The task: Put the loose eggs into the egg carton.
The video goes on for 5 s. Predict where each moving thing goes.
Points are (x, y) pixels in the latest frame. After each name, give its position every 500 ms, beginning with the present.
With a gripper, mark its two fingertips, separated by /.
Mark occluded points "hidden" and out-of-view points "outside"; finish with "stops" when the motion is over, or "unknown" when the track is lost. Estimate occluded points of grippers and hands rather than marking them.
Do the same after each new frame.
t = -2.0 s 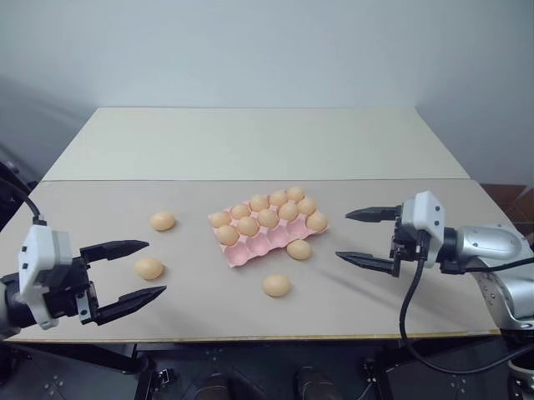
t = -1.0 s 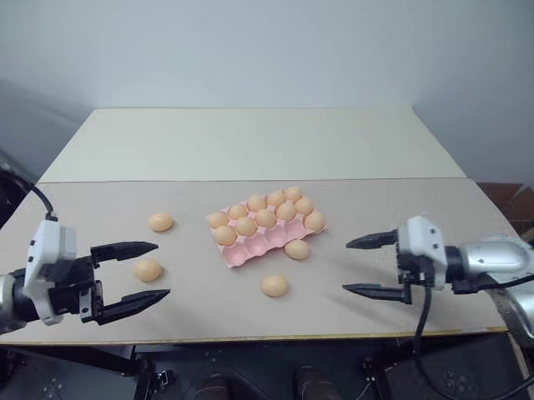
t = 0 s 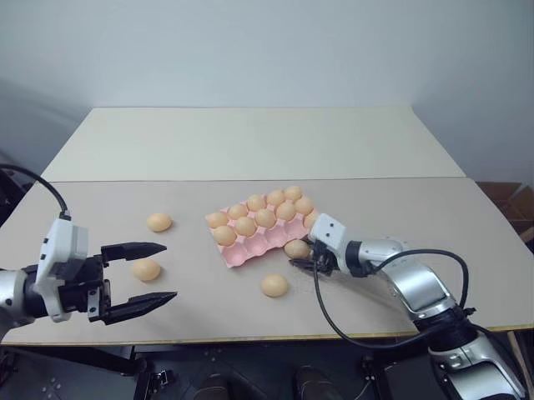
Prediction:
brown egg: (297, 249) (298, 230) (296, 222) (295, 223) (294, 225) (294, 226) hidden hidden hidden (296, 226) (294, 226)
brown egg: (275, 286) (273, 286) (273, 286) (273, 286) (273, 286) (272, 280) (268, 250) (264, 221) (276, 233) stops
left gripper: (167, 248)/(178, 292) (168, 244)/(179, 289) (165, 242)/(177, 286) (153, 244)/(165, 288) (142, 246)/(153, 290) (138, 247)/(149, 291) (140, 248)/(152, 292) (142, 250)/(154, 293) (143, 249)/(156, 293) (113, 245)/(129, 286) (90, 254)/(113, 288)
right gripper: (300, 239)/(289, 261) (302, 222)/(291, 240) (301, 217)/(291, 233) (302, 229)/(296, 255) (304, 242)/(302, 276) (284, 246)/(285, 284) (271, 227)/(268, 255) (257, 209)/(251, 227) (269, 209)/(256, 241) (345, 204)/(339, 242) (355, 217)/(355, 259)

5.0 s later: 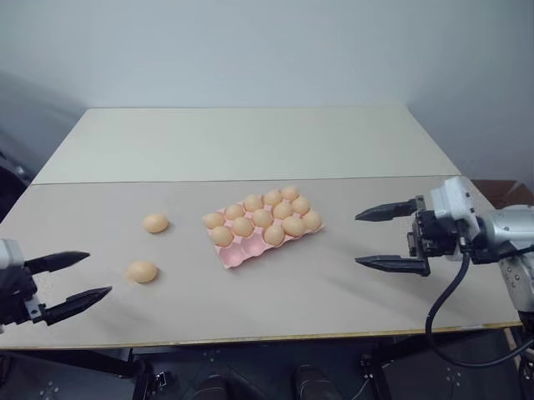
brown egg: (294, 226) (296, 226) (298, 226) (304, 227) stops
brown egg: (275, 235) (276, 235) (278, 235) (283, 235) stops
brown egg: (143, 272) (146, 269) (149, 266) (203, 229) (252, 238) (261, 242) stops
brown egg: (155, 223) (158, 222) (160, 221) (167, 218) (166, 218) (167, 218) (168, 218) (169, 218) (177, 208) (185, 197) (228, 230)
left gripper: (90, 254)/(113, 288) (113, 258)/(129, 285) (149, 255)/(159, 273) (212, 216)/(220, 237) (256, 216)/(267, 246) (228, 211)/(244, 242) (170, 212)/(192, 240) (126, 205)/(154, 227) (157, 196)/(179, 213) (189, 186)/(203, 199) (241, 220)/(248, 237)
right gripper: (355, 217)/(355, 259) (352, 217)/(350, 259) (348, 217)/(346, 261) (347, 214)/(344, 257) (346, 212)/(340, 254) (346, 212)/(339, 252) stops

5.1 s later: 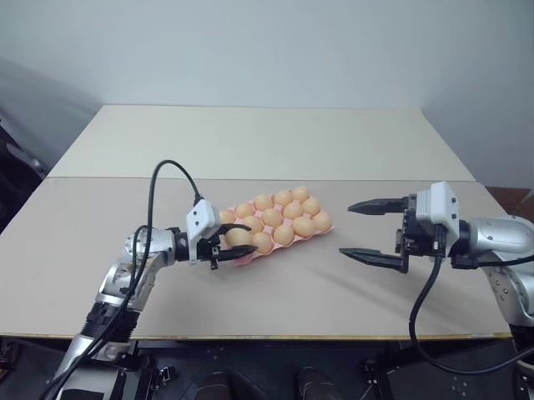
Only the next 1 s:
brown egg: (239, 238) (240, 253) (238, 254)
left gripper: (252, 229)/(258, 247) (241, 213)/(253, 245) (150, 219)/(171, 252)

